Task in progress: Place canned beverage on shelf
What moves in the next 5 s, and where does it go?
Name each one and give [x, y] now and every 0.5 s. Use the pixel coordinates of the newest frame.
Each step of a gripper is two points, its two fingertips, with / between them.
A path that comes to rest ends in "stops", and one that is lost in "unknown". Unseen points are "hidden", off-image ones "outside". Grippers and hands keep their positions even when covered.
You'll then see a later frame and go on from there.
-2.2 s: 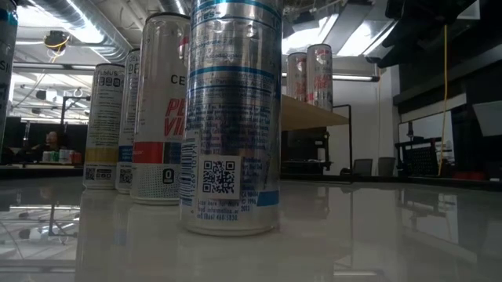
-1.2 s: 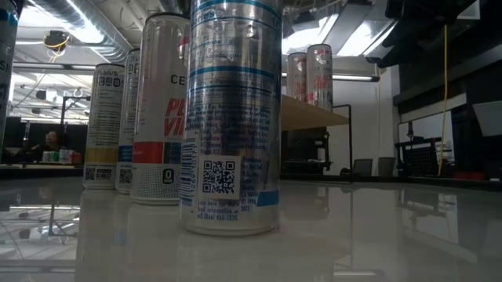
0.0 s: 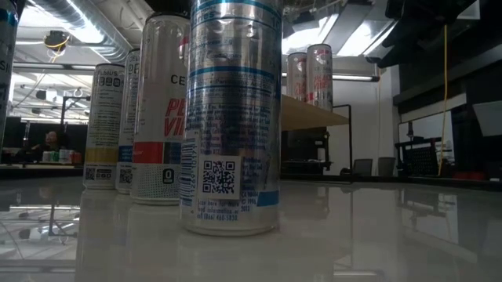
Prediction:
robot's left gripper: [176, 116]/[166, 112] [176, 121]/[171, 119] [174, 123]/[170, 120] [175, 123]/[171, 120] [169, 132]/[165, 130] [167, 136]/[163, 135] [170, 136]/[169, 136] [178, 122]/[179, 121] [184, 78]/[186, 75] [200, 51]/[196, 42] [202, 32]/[191, 19]

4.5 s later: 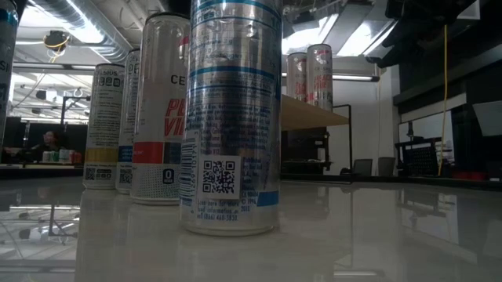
robot's left gripper: [200, 51]/[196, 42] [202, 32]/[191, 19] [198, 31]/[185, 17] [194, 40]/[180, 28] [194, 45]/[179, 33] [199, 46]/[184, 34] [203, 46]/[187, 33] [203, 48]/[187, 30] [199, 46]/[186, 27] [173, 15]/outside [157, 23]/outside

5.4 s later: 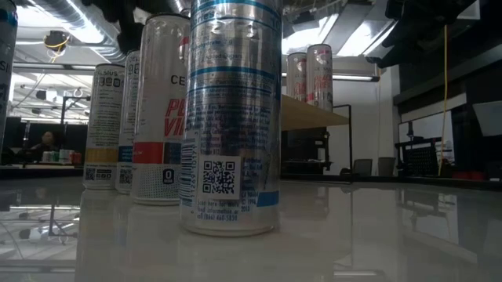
robot's left gripper: [175, 54]/[174, 21] [175, 63]/[180, 38] [181, 56]/[190, 32] [196, 60]/[205, 41] [199, 70]/[212, 56] [205, 66]/[211, 56] [220, 57]/[218, 44] [220, 53]/[210, 44] [210, 55]/[194, 43] [213, 63]/[199, 52] [214, 65]/[200, 54]

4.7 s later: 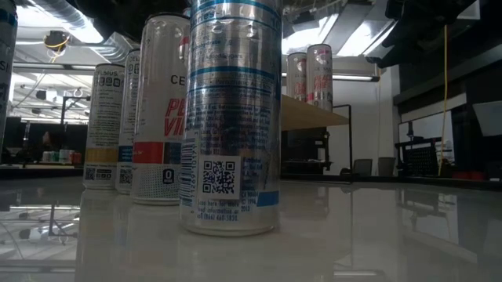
robot's left gripper: [214, 65]/[201, 55] [214, 62]/[199, 52] [215, 64]/[201, 54] [216, 69]/[202, 60] [217, 69]/[205, 60] [207, 53]/[202, 37] [195, 66]/[197, 48] [191, 65]/[199, 43] [196, 81]/[213, 66] [198, 85]/[214, 71] [196, 87]/[213, 74]

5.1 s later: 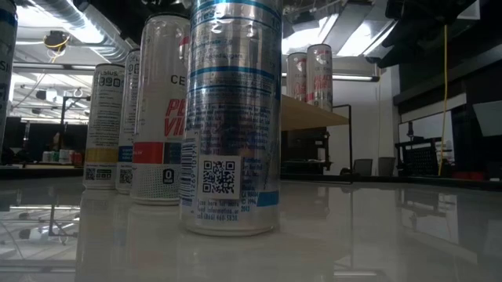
robot's left gripper: [196, 88]/[213, 76] [202, 85]/[213, 77] [219, 69]/[218, 56] [220, 70]/[216, 56] [221, 71]/[216, 54] [221, 73]/[215, 52] [221, 73]/[215, 51] [220, 67]/[216, 52] [229, 57]/[228, 44] [242, 44]/[244, 31] [278, 57]/[282, 43]

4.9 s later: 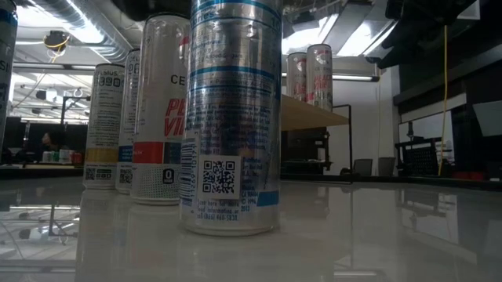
blue and silver drink can: hidden [293, 60] [293, 73] [292, 73] [293, 73] [294, 72] [294, 71] [294, 73] [292, 74] stops
robot's left gripper: [270, 51]/[273, 37] [299, 79]/[305, 69] [298, 91]/[303, 82] [296, 93]/[302, 84] [297, 93]/[304, 82] [299, 92]/[305, 82] [299, 92]/[305, 82] [298, 93]/[305, 83] [295, 94]/[304, 86] stops

